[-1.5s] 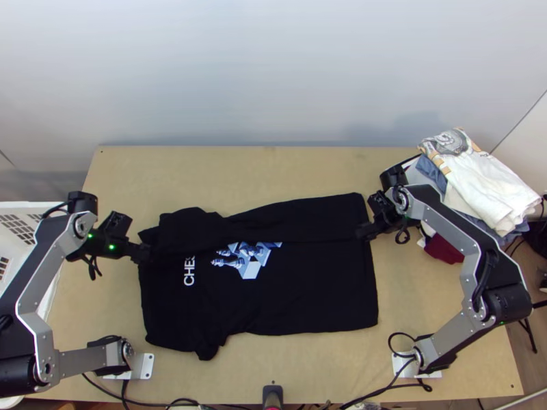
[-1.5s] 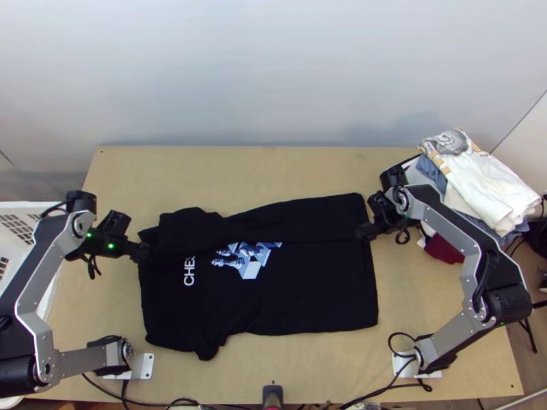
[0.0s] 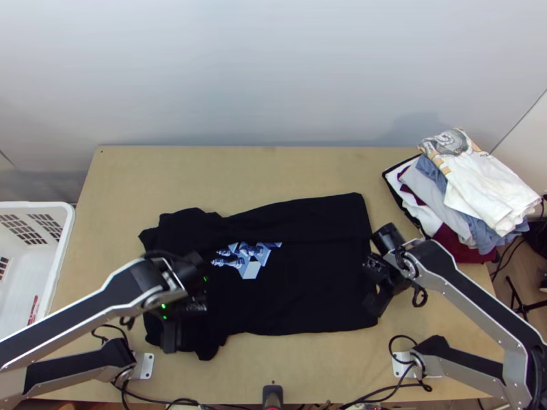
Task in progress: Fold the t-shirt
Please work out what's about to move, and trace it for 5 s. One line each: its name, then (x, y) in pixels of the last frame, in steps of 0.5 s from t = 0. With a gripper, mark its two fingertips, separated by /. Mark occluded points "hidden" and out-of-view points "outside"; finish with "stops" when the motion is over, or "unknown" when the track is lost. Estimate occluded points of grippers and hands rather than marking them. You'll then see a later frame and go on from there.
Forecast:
black t-shirt: (256, 273) (256, 273) (256, 273) (256, 273) (256, 272) (256, 269) (253, 251) (253, 243) (253, 239) stops
robot's left gripper: (183, 303)/(183, 337) (195, 318)/(195, 353) (195, 324)/(197, 353) (195, 328)/(196, 351) (197, 334)/(197, 335) (193, 318)/(193, 318) (180, 268)/(180, 268) (187, 243)/(187, 243) (185, 237)/(185, 237) (181, 222)/(181, 224) (159, 191)/(172, 214)
robot's right gripper: (367, 307)/(384, 282) (365, 327)/(379, 298) (364, 329)/(374, 306) (362, 327)/(369, 309) (364, 319)/(365, 317) (369, 308)/(369, 308) (374, 288)/(374, 288) (366, 254)/(366, 254) (363, 230)/(363, 230) (352, 223)/(353, 222) (348, 223)/(349, 222)

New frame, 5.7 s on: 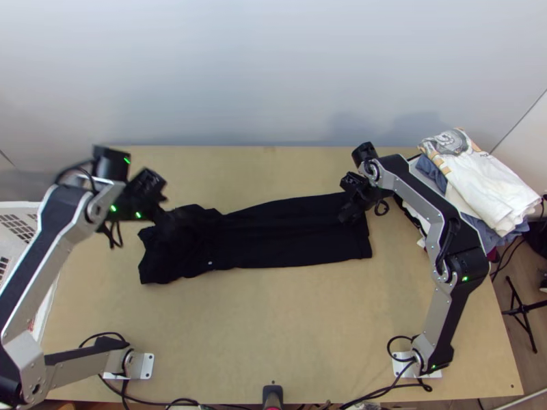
robot's left gripper: (165, 198)/(188, 218) (176, 228)/(190, 237) (180, 240)/(185, 243) (159, 226)/(164, 229) (147, 210)/(154, 215) (157, 217)/(177, 230) (162, 229)/(180, 242) (163, 235)/(181, 247) (159, 235)/(177, 247) (157, 236)/(174, 248) (156, 238)/(173, 250)
robot's right gripper: (346, 220)/(354, 214) (341, 219)/(349, 213) (341, 221)/(349, 215) (344, 224)/(351, 218) (345, 224)/(353, 218) (343, 221)/(362, 207) (355, 218)/(378, 205) (352, 223)/(375, 216) (340, 230)/(362, 222) (330, 232)/(351, 223) (317, 237)/(333, 229)

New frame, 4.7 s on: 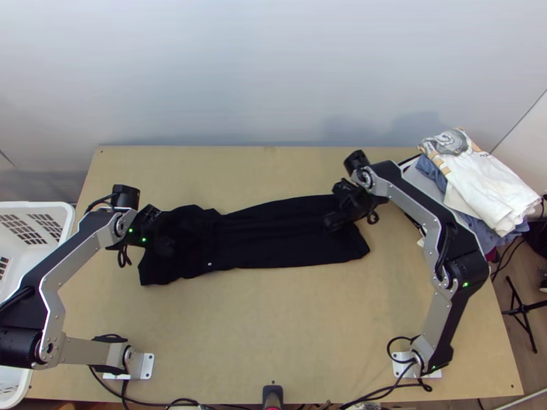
black t-shirt: (250, 237) (243, 237) (233, 238) (220, 238) (206, 239) (195, 240) (193, 242) (193, 242) (193, 242) (189, 243) (177, 245)
robot's left gripper: (157, 237)/(174, 249) (154, 238)/(171, 250) (145, 234)/(164, 246) (104, 225)/(128, 234) (97, 243)/(122, 250) (95, 253)/(120, 259) (94, 261)/(121, 267) (96, 264)/(123, 270) (121, 240)/(147, 251) (173, 214)/(194, 228) (167, 241)/(184, 257)
robot's right gripper: (324, 234)/(343, 225) (320, 231)/(324, 228) (304, 215)/(305, 214) (253, 216)/(254, 215) (212, 220)/(213, 219) (168, 245)/(168, 243) (165, 263)/(170, 248) (162, 270)/(172, 239) (199, 245)/(202, 240) (215, 233)/(215, 233) (215, 239)/(215, 239)

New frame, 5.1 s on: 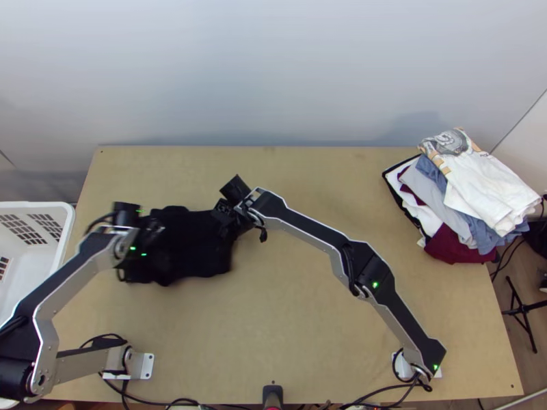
black t-shirt: (175, 245) (157, 245) (155, 246) (150, 247) (150, 247) (150, 247) (150, 247) (150, 247) (150, 247) (161, 246) (192, 247)
robot's left gripper: (156, 241)/(173, 257) (126, 241)/(145, 257) (114, 241)/(135, 257) (74, 240)/(99, 253) (55, 249)/(84, 258) (56, 252)/(85, 260) (59, 256)/(88, 265) (100, 225)/(119, 235) (155, 240)/(158, 242) (174, 255)/(176, 257) (204, 262)/(206, 264)
robot's right gripper: (215, 239)/(215, 239) (211, 236)/(211, 236) (178, 250)/(178, 250) (187, 255)/(187, 255) (199, 254)/(212, 238) (197, 257)/(208, 244) (191, 263)/(201, 248) (198, 255)/(208, 240) (233, 223)/(245, 210) (253, 211)/(266, 199) (272, 210)/(287, 198)

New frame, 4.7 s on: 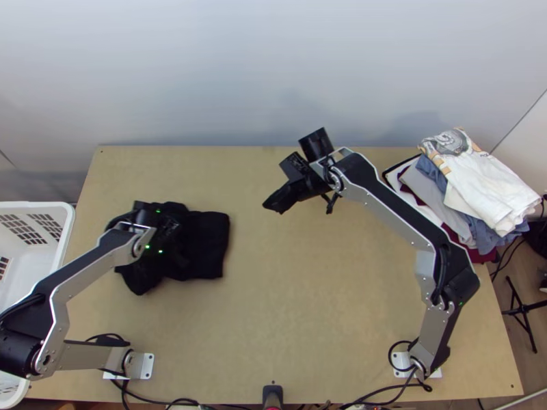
black t-shirt: (167, 245) (208, 248) (233, 244) (233, 244) (233, 244) (229, 244) (223, 240) (261, 196) (307, 143) (361, 117) (406, 102)
robot's left gripper: (186, 258)/(188, 260) (218, 261)/(221, 263) (254, 233)/(264, 241) (229, 203)/(251, 219) (178, 217)/(201, 234) (164, 231)/(189, 247) (153, 234)/(179, 251) (137, 239)/(164, 255) (131, 253)/(158, 268) (126, 268)/(153, 282) (126, 272)/(154, 286)
robot's right gripper: (259, 207)/(273, 195) (281, 219)/(297, 208) (298, 248)/(317, 237) (290, 256)/(310, 246) (273, 251)/(292, 242) (260, 253)/(276, 245) (257, 239)/(259, 238) (268, 189)/(270, 188) (313, 123)/(316, 123) (364, 96)/(367, 95) (418, 66)/(422, 65)

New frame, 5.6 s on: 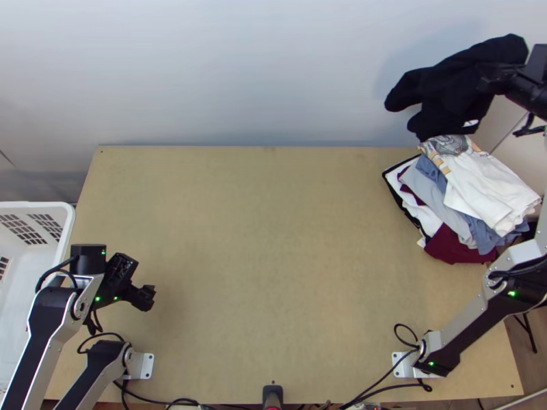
black t-shirt: (457, 85) (466, 119) (470, 146) (472, 157) (476, 158) (472, 158) stops
robot's left gripper: (130, 273)/(156, 289) (134, 273)/(160, 290) (138, 273)/(163, 291) (138, 273)/(163, 291) (137, 273)/(162, 291) (137, 273)/(163, 291) (127, 263)/(156, 277) (94, 245)/(132, 250) (95, 240)/(134, 245) (109, 241)/(145, 245) (118, 245)/(152, 249)
robot's right gripper: (472, 61)/(476, 61) (494, 107)/(498, 107) (496, 160)/(499, 160) (501, 186)/(504, 187) (498, 193)/(515, 200) (504, 194)/(530, 202) (508, 194)/(545, 198) (483, 208)/(532, 212) (451, 237)/(501, 237) (413, 241)/(456, 230) (391, 249)/(428, 238)

